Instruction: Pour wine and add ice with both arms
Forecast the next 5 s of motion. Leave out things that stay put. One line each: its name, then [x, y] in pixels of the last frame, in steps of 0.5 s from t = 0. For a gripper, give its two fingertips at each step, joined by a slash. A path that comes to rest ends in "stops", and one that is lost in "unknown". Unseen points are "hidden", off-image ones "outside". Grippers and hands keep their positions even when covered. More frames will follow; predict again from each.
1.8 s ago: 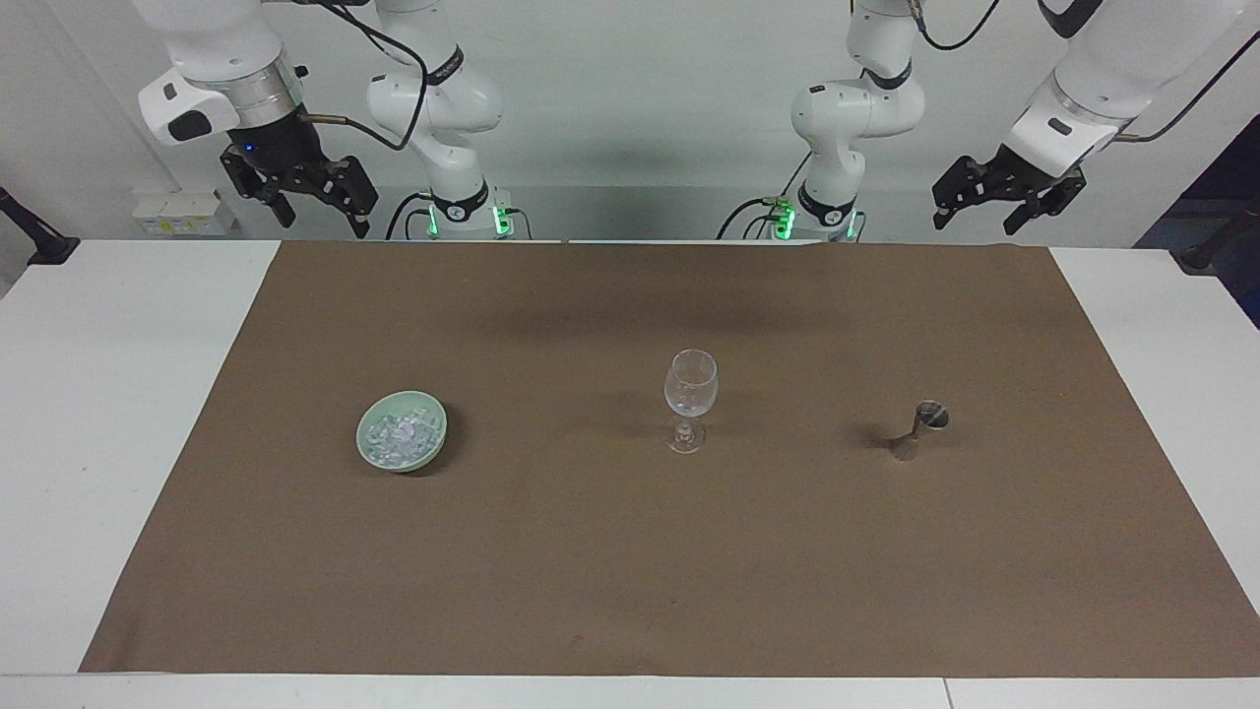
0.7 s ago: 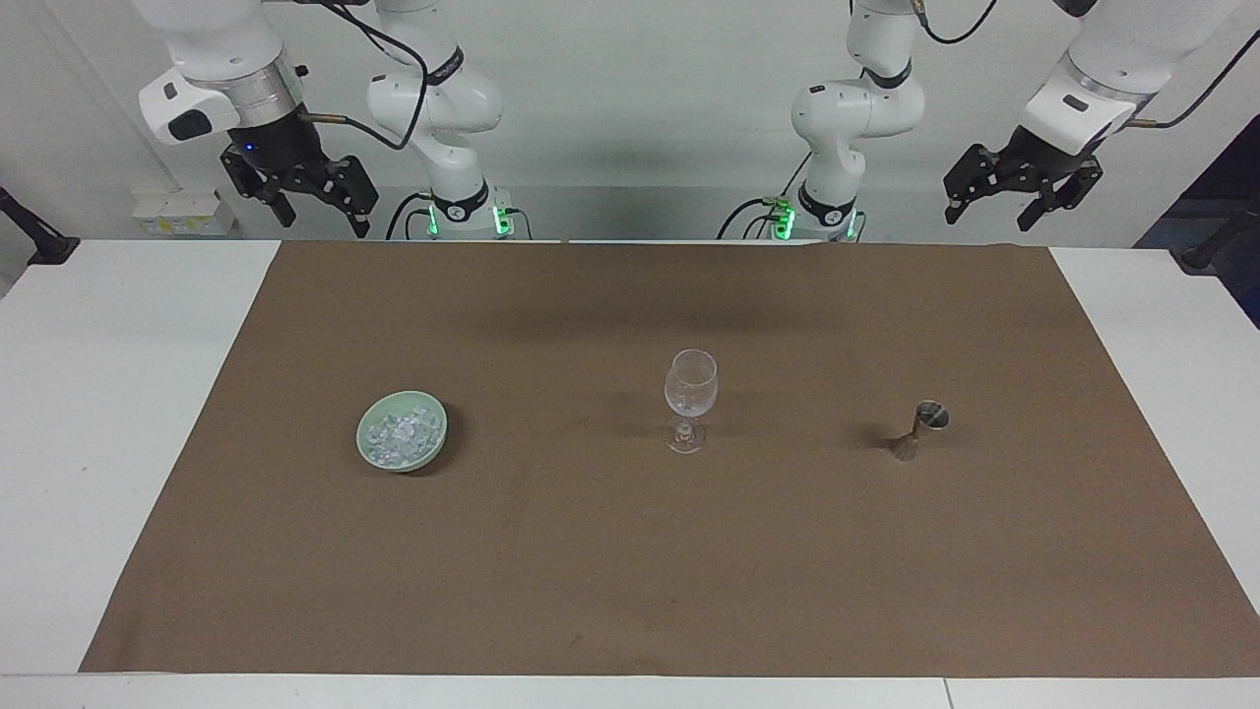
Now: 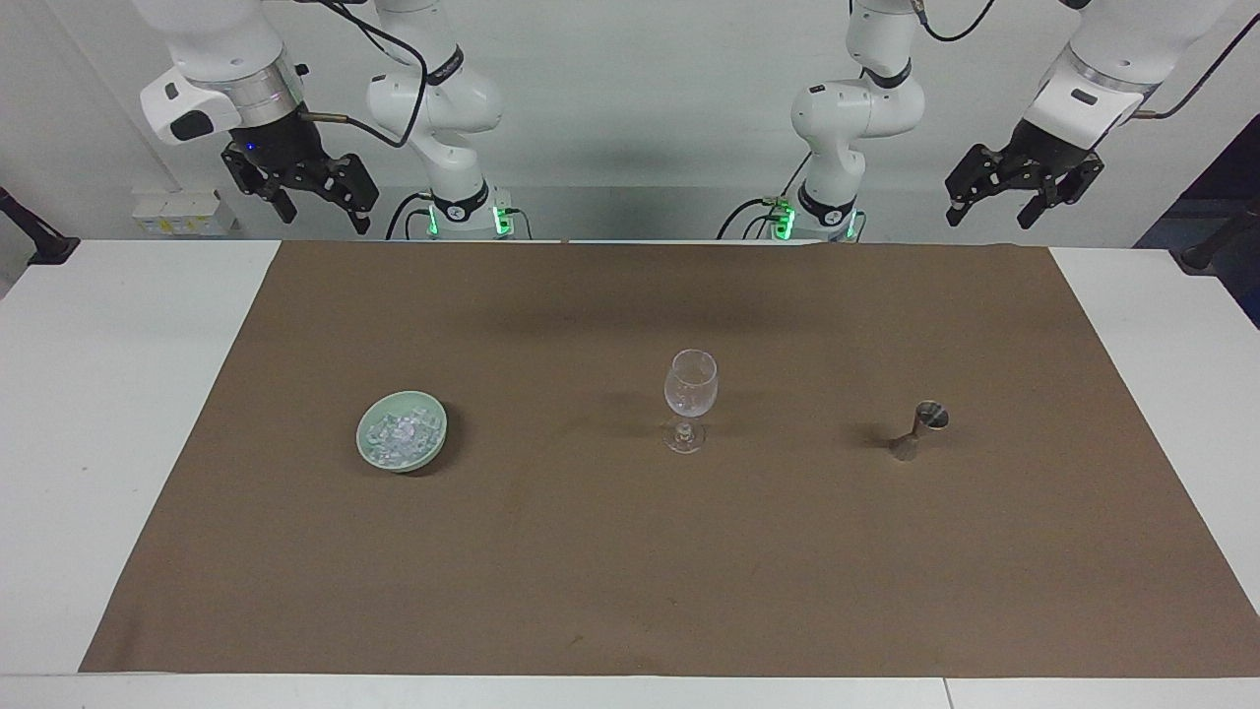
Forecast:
robot's left gripper: [955, 221]/[1021, 222] [934, 251]/[995, 252] [913, 296]/[966, 287] [908, 344]/[935, 320] [926, 396]/[933, 362] [945, 427]/[938, 386] [962, 453]/[943, 408] [953, 465]/[931, 419] [953, 471]/[926, 423] [950, 470]/[923, 421] [940, 467]/[914, 417]

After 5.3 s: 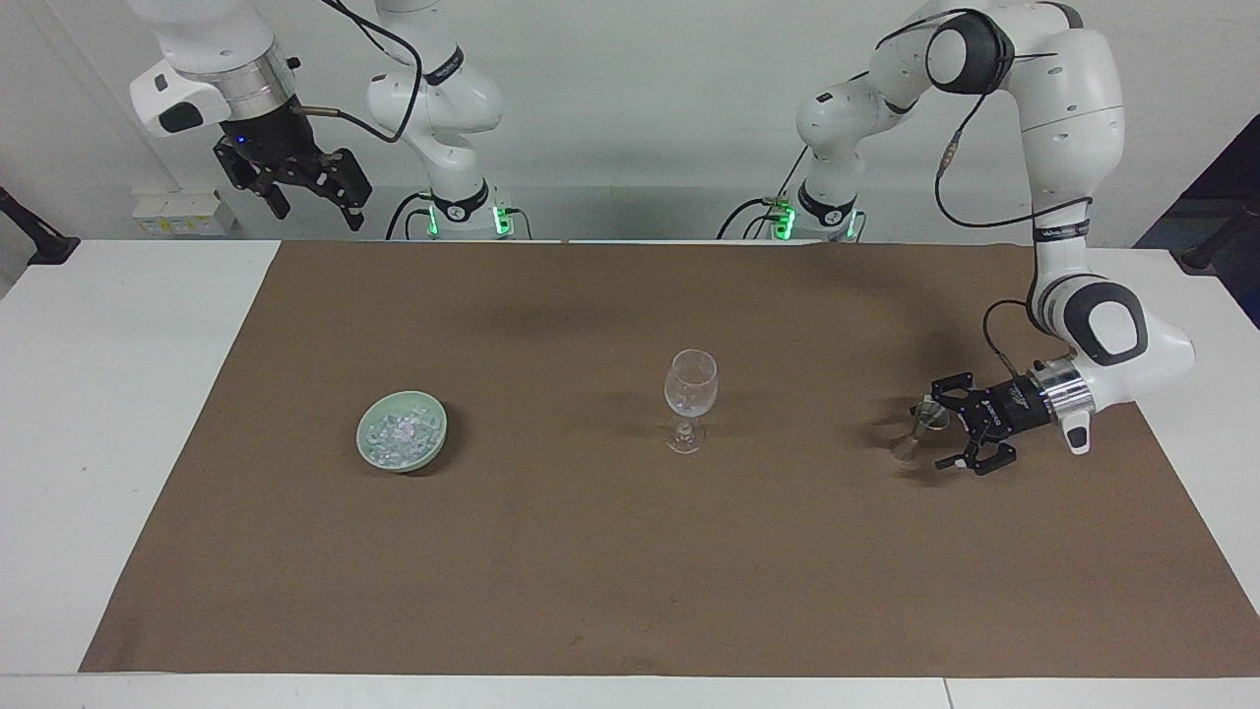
metal jigger: [919, 431] [919, 431] [919, 431] [919, 431] [920, 432] [921, 433] [919, 433] [916, 431] [897, 414] [856, 401] [809, 388]
robot's left gripper: [938, 465]/[913, 416] [932, 462]/[909, 413] [926, 459]/[907, 418] [923, 456]/[907, 422] [919, 452]/[908, 428] [916, 447]/[910, 433] [916, 447]/[910, 433] [912, 446]/[905, 432] [892, 430]/[886, 415] [848, 420]/[843, 405] [804, 403]/[799, 388]

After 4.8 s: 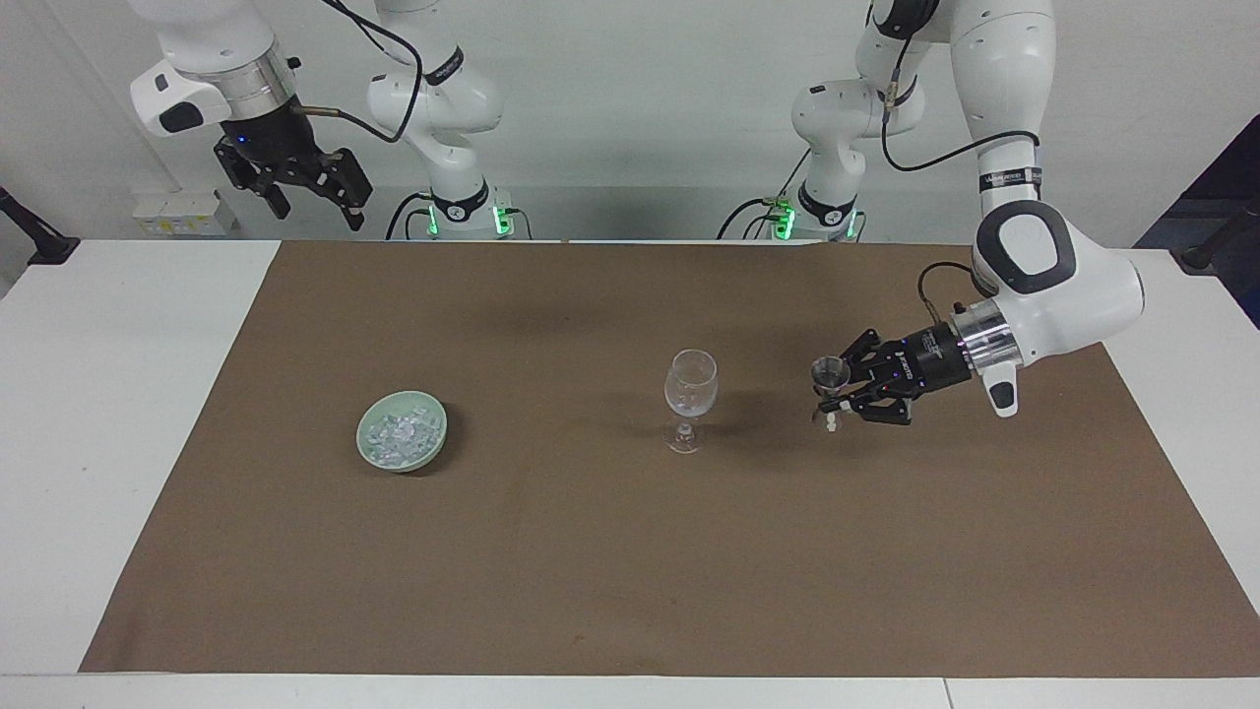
metal jigger: [829, 392] [779, 382] [756, 382] [740, 383] [734, 384] [732, 382] [729, 380] [730, 384] [729, 386] [732, 393] [736, 397]
robot's left gripper: [822, 408]/[817, 393] [773, 398]/[770, 383] [745, 397]/[743, 383] [732, 397]/[731, 383] [727, 398]/[727, 385] [726, 395]/[728, 383] [721, 394]/[723, 383] [724, 397]/[727, 387] [719, 397]/[724, 388] [725, 403]/[730, 394] [727, 408]/[732, 399]

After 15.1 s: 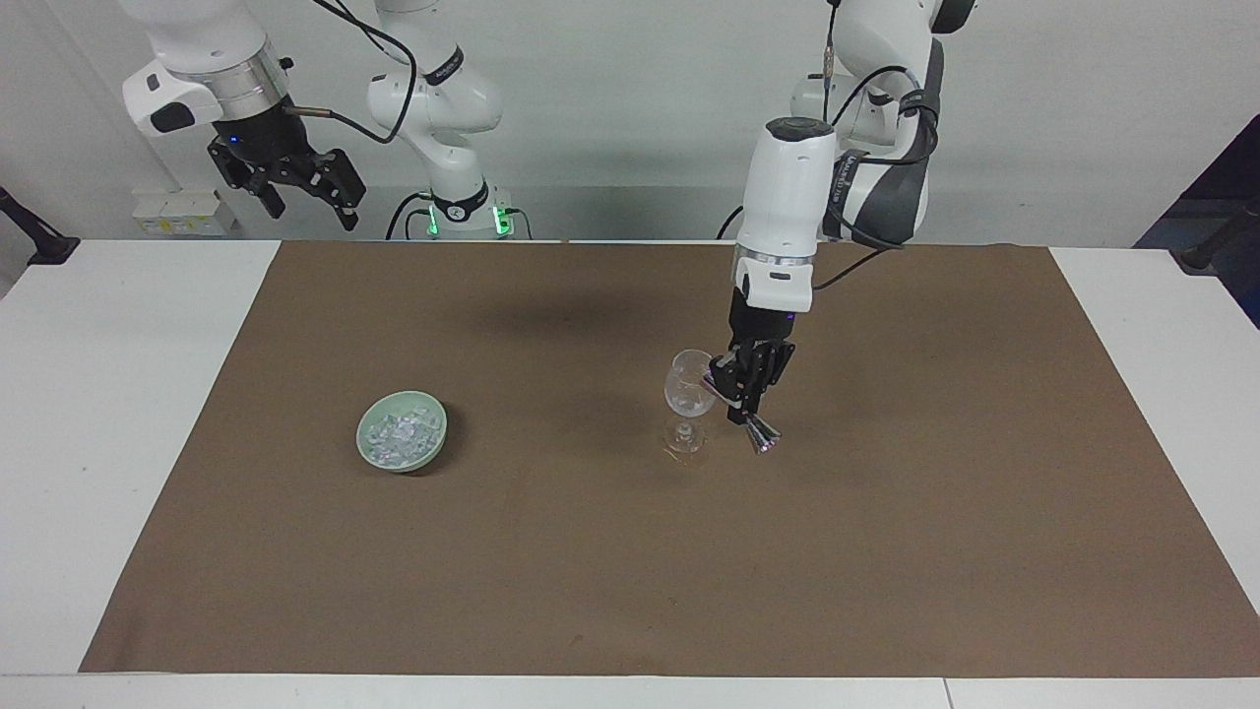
metal jigger: [740, 412] [739, 410] [735, 410] [734, 410] [734, 409] [734, 404] [742, 389] [782, 387] [840, 395] [911, 415] [958, 427]
robot's left gripper: [736, 421]/[747, 417] [734, 418]/[744, 413] [731, 417]/[742, 412] [731, 417]/[742, 413] [731, 417]/[742, 413] [733, 413]/[745, 409] [735, 398]/[743, 391] [779, 400]/[779, 389] [836, 414]/[832, 401] [909, 437]/[902, 423] [947, 449]/[939, 436]
robot's right gripper: [282, 212]/[350, 224] [282, 212]/[350, 224] [282, 212]/[350, 224] [282, 212]/[350, 224] [282, 212]/[350, 224] [282, 212]/[350, 224] [282, 212]/[350, 224] [282, 212]/[350, 224] [282, 212]/[350, 224] [281, 212]/[350, 224] [275, 242]/[342, 254]

